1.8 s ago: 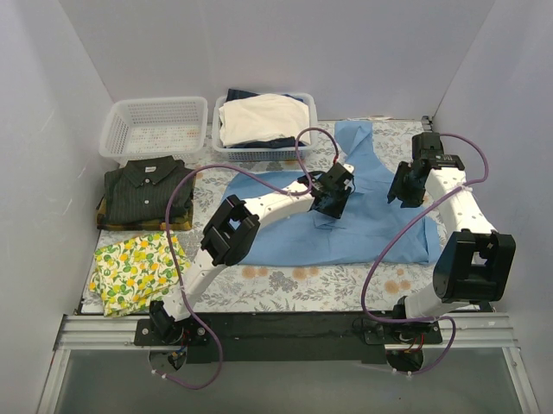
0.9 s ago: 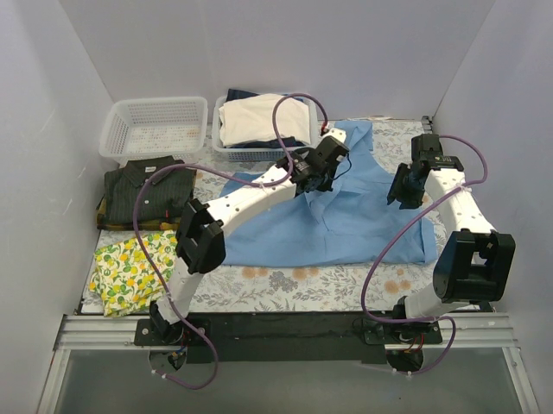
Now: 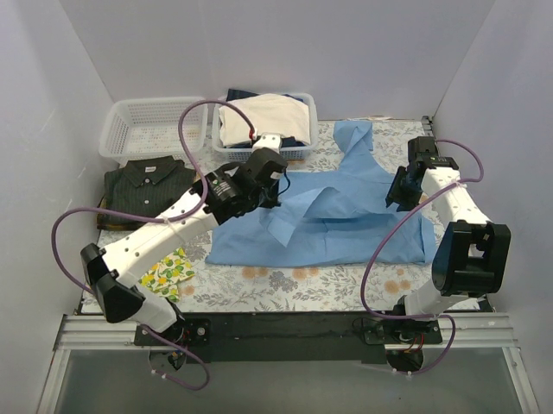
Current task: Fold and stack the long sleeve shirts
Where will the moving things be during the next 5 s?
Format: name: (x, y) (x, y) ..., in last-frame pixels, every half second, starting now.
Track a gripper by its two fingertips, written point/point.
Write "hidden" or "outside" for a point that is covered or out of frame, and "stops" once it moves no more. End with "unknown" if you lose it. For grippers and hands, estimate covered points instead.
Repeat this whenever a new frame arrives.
robot's left gripper: (272, 193)/(274, 194) (264, 221)/(266, 221) (252, 243)/(254, 243) (251, 268)/(256, 269) (242, 280)/(263, 281) (244, 287)/(254, 287) (255, 256)/(258, 256) (250, 218)/(253, 218) (236, 215)/(239, 215) (221, 237)/(238, 238) (197, 225)/(220, 226)
robot's right gripper: (389, 205)/(398, 209) (381, 207)/(389, 211) (358, 228)/(366, 231) (352, 225)/(361, 227) (327, 216)/(339, 215) (329, 217)/(341, 216) (331, 213)/(344, 212) (372, 214)/(385, 217) (383, 224)/(396, 229) (384, 233)/(391, 236) (389, 234)/(398, 238)

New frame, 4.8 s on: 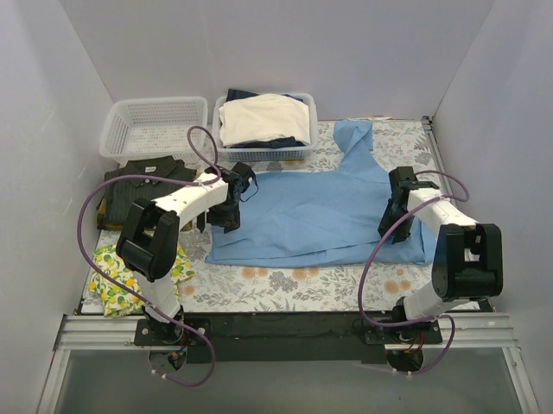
light blue long sleeve shirt: (328, 215) (328, 216) (327, 217) (325, 222) (321, 234) stops
robot's left gripper: (202, 231)/(224, 231) (218, 219)/(241, 216) (232, 248)/(254, 244) (229, 263)/(250, 255) (212, 273)/(238, 264) (214, 202)/(239, 191) (218, 184)/(241, 173) (223, 197)/(240, 188) (231, 194)/(233, 193) (231, 199)/(232, 198) (231, 204)/(233, 203)
robot's right gripper: (385, 238)/(393, 241) (380, 209)/(390, 212) (357, 249)/(366, 249) (359, 259)/(369, 260) (363, 262)/(374, 264) (358, 201)/(370, 202) (360, 187)/(372, 187) (365, 192)/(377, 193) (367, 184)/(379, 185) (356, 175)/(369, 176) (350, 162)/(363, 162)

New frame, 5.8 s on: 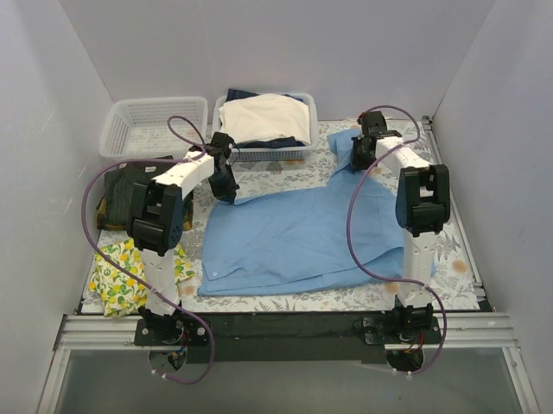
light blue long sleeve shirt: (320, 235) (322, 230) (321, 241) (320, 247) (320, 248) (320, 248) (320, 248) (320, 248) (319, 248) (317, 249) (314, 253)
robot's left gripper: (231, 202)/(232, 202) (229, 195)/(230, 194) (223, 203)/(224, 202) (221, 228)/(222, 228) (209, 232)/(228, 224) (214, 216)/(233, 207) (228, 204)/(248, 196) (229, 208)/(249, 200) (228, 208)/(249, 201) (228, 206)/(248, 199) (240, 215)/(262, 208)
robot's right gripper: (356, 168)/(356, 168) (370, 157)/(370, 157) (378, 194)/(378, 194) (381, 214)/(381, 214) (371, 242)/(376, 242) (376, 223)/(391, 226) (376, 181)/(392, 187) (367, 178)/(381, 184) (366, 184)/(366, 184) (353, 188)/(353, 188) (344, 252)/(344, 252)

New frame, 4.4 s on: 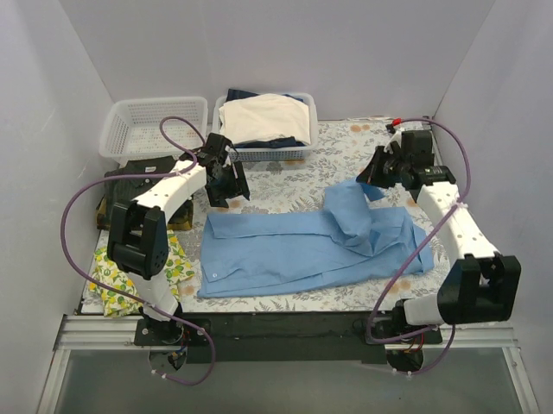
robot's left gripper: (228, 206)/(249, 199) (234, 211)/(255, 204) (291, 228)/(314, 227) (337, 226)/(361, 235) (329, 243)/(347, 253) (322, 234)/(324, 234) (321, 217)/(327, 219) (316, 233)/(332, 239) (321, 230)/(343, 236) (319, 230)/(341, 236) (328, 234)/(349, 239)
robot's right gripper: (358, 178)/(358, 178) (342, 247)/(342, 247) (356, 259)/(368, 259) (378, 246)/(391, 250) (385, 245)/(397, 251) (385, 246)/(397, 252) (380, 228)/(392, 232) (374, 207)/(384, 211) (355, 223)/(361, 225) (365, 251)/(367, 251) (369, 260)/(369, 260)

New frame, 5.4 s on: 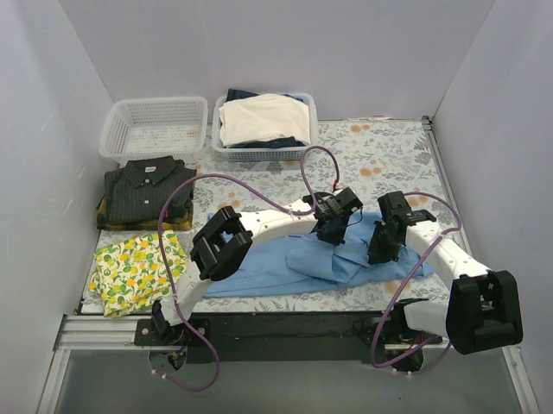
robot's left gripper: (334, 243)/(336, 243) (324, 219)/(326, 219) (291, 171)/(293, 170) (299, 186)/(301, 187) (298, 245)/(301, 247) (272, 274)/(293, 280) (290, 273)/(317, 279) (292, 268)/(313, 276) (290, 252)/(292, 253) (288, 185)/(290, 186) (324, 178)/(327, 181)
robot's right gripper: (371, 261)/(371, 261) (372, 254)/(372, 254) (371, 203)/(382, 207) (368, 211)/(377, 213) (365, 217)/(373, 220) (364, 220)/(372, 222) (364, 222)/(371, 225) (365, 224)/(372, 227) (366, 224)/(373, 227) (369, 217)/(376, 220) (378, 209)/(385, 212)

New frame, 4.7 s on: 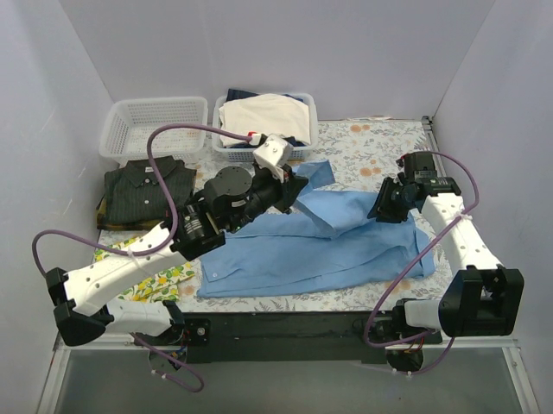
light blue long sleeve shirt: (315, 244) (317, 243) (318, 244) (317, 247) (315, 250) stops
robot's left gripper: (306, 177)/(309, 178) (333, 190)/(335, 193) (329, 205)/(331, 208) (331, 213)/(332, 217) (327, 219)/(328, 222) (305, 224)/(309, 228) (309, 248)/(328, 257) (315, 266)/(335, 276) (318, 276)/(323, 279) (312, 262)/(314, 263) (295, 245)/(297, 245)
robot's right gripper: (369, 215)/(376, 218) (378, 200)/(386, 203) (361, 177)/(370, 181) (350, 180)/(357, 184) (356, 214)/(363, 217) (367, 248)/(374, 251) (369, 246)/(375, 248) (369, 246)/(376, 248) (371, 244)/(378, 247) (370, 233)/(377, 236) (355, 201)/(361, 204)

